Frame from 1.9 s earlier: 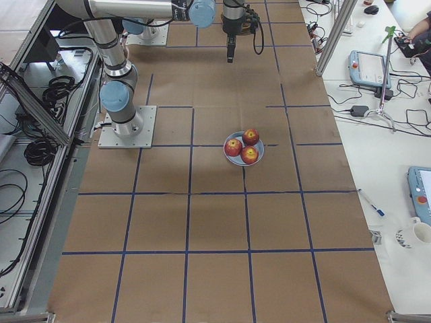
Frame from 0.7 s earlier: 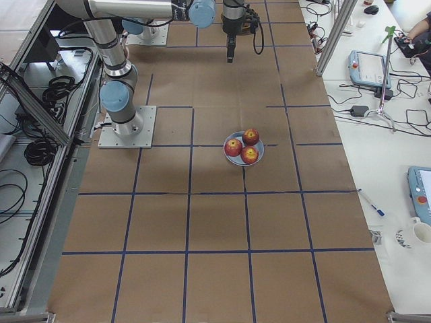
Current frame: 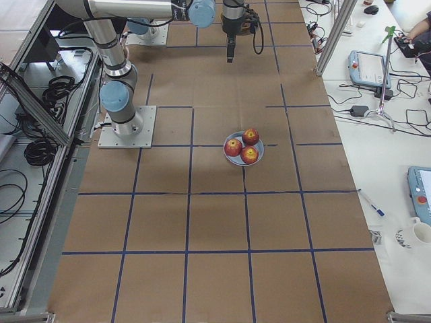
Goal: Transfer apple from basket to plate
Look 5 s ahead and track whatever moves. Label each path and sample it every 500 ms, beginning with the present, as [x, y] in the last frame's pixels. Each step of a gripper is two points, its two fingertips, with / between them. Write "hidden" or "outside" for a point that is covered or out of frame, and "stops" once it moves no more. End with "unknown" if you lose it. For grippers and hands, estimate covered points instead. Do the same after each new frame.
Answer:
right gripper: outside outside outside [239, 20]/[239, 15] [240, 20]/[240, 15] [240, 19]/[240, 14] [241, 22]/[241, 17] [241, 39]/[241, 34] [241, 55]/[242, 50] [242, 69]/[242, 64] [240, 72]/[242, 66]

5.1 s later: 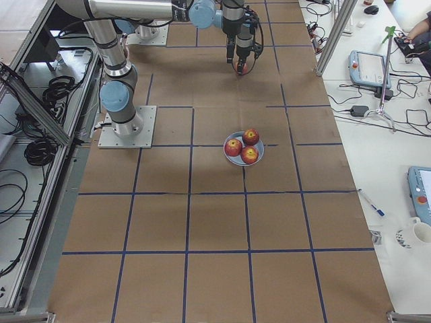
left gripper: [230, 63]/[230, 57] [230, 63]/[230, 57] [230, 63]/[230, 57] [230, 63]/[230, 57] [230, 63]/[230, 57] [234, 59]/[233, 53] [238, 55]/[237, 48] [239, 62]/[239, 54] [240, 69]/[240, 61] [242, 75]/[241, 67] [246, 70]/[245, 63]

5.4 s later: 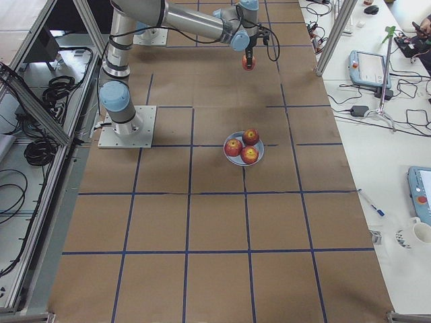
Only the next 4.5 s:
red-yellow apple: [249, 63] [249, 86] [249, 109] [249, 132] [248, 135] stops
left gripper: [249, 67]/[249, 61] [250, 91]/[249, 84] [250, 114]/[249, 107] [251, 138]/[250, 130] [250, 137]/[250, 128] [249, 134]/[250, 126] [246, 126]/[248, 117] [235, 96]/[237, 88] [230, 85]/[232, 78] [225, 74]/[227, 67]

